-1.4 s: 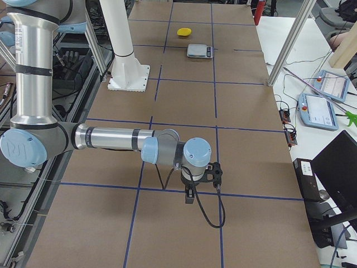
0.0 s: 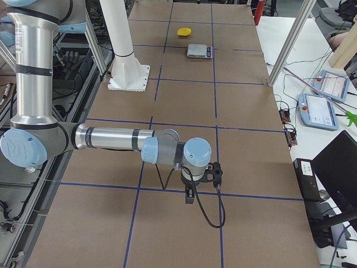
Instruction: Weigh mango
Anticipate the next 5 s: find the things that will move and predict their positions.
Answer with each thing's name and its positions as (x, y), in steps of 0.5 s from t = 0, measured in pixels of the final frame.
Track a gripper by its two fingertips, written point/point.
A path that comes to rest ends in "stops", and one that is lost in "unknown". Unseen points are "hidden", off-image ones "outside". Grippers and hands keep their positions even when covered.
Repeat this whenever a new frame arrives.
yellow mango: (184, 32) (184, 32) (184, 32) (184, 32) (185, 32) (193, 34) (198, 39) (202, 43) (200, 45) stops
right gripper: outside outside (190, 30)/(190, 27) (188, 33)/(188, 30) (187, 36)/(187, 33) (196, 38)/(196, 36) (201, 43)/(201, 40) (205, 47)/(205, 44) (203, 49)/(203, 46) (203, 44)/(203, 41) (208, 23)/(208, 19)

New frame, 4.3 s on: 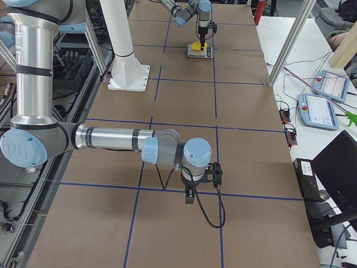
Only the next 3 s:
right gripper: (202, 50)/(202, 47) (207, 29)/(207, 26) (210, 15)/(210, 11) outside outside outside outside

